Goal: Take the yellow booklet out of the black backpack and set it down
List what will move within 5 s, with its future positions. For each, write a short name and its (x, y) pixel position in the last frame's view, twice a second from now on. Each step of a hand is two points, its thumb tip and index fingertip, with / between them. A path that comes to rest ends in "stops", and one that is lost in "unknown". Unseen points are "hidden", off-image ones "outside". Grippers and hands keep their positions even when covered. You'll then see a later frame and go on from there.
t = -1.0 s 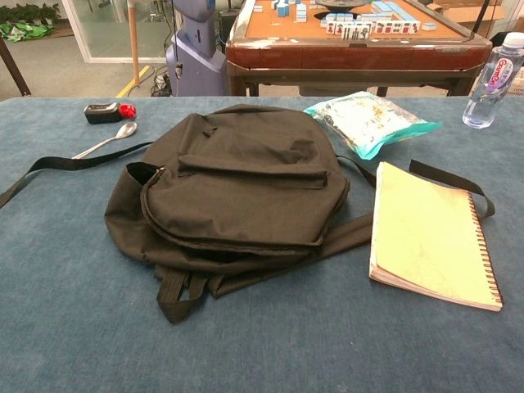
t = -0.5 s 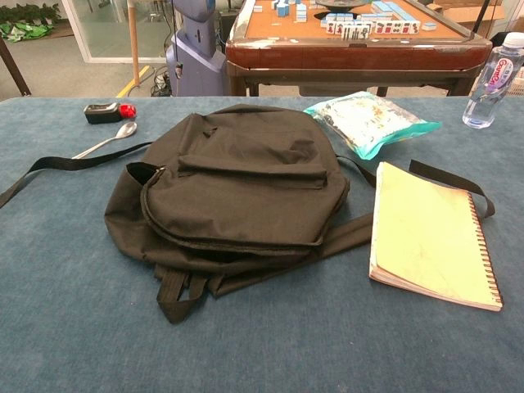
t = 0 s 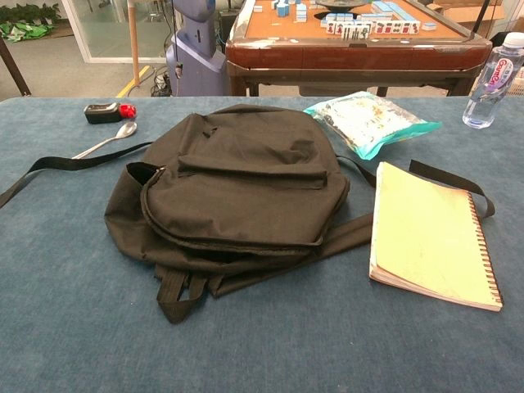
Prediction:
black backpack: (229, 196) (229, 196) (229, 196) (229, 196) (229, 196) (228, 190) (230, 180) (233, 173) stops
left robot hand: outside outside outside outside outside outside outside (135, 177)/(184, 100) (186, 202)/(234, 143) (200, 212)/(245, 163) (191, 209)/(229, 166)
right robot hand: outside (467, 222)/(407, 153) (365, 247)/(310, 188) (300, 260)/(250, 205) (261, 222)/(232, 185) (258, 152)/(249, 133) (280, 103)/(279, 90) (295, 88)/(295, 78) (286, 82)/(287, 73) (282, 78)/(284, 70) (283, 84)/(285, 75)

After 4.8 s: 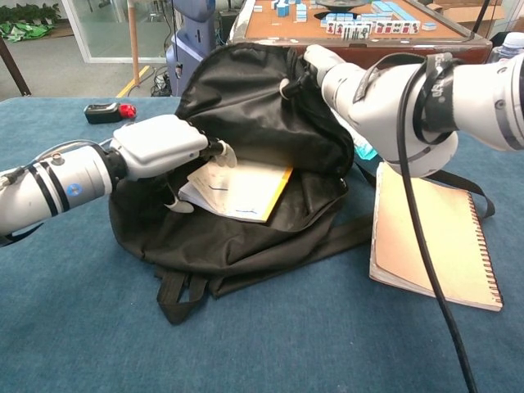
black backpack: (232, 173) (232, 176) (234, 177) (235, 177) (236, 177) (233, 179) (230, 187) (229, 195) stops
yellow and white booklet: (242, 180) (242, 180) (243, 180) (247, 173) (243, 156) (195, 123) (82, 52) (49, 48) (83, 102) (120, 141) (132, 165)
left robot hand: (192, 210)/(233, 165) (188, 208)/(224, 168) (196, 204)/(225, 168) (211, 187)/(225, 168) (215, 158)/(221, 146) (162, 100)/(163, 82) (39, 17)/(45, 13) (14, 1)/(20, 0) (76, 78)/(79, 57) (119, 126)/(124, 105) (105, 147)/(114, 91)
right robot hand: (284, 81)/(286, 73) (282, 88)/(284, 79) (286, 89)/(289, 81) (290, 91)/(294, 83) (292, 95)/(297, 86) (290, 100)/(295, 90) (261, 136)/(272, 103) (272, 183)/(251, 127) (316, 173)/(278, 106) (382, 150)/(346, 84) (445, 125)/(414, 60)

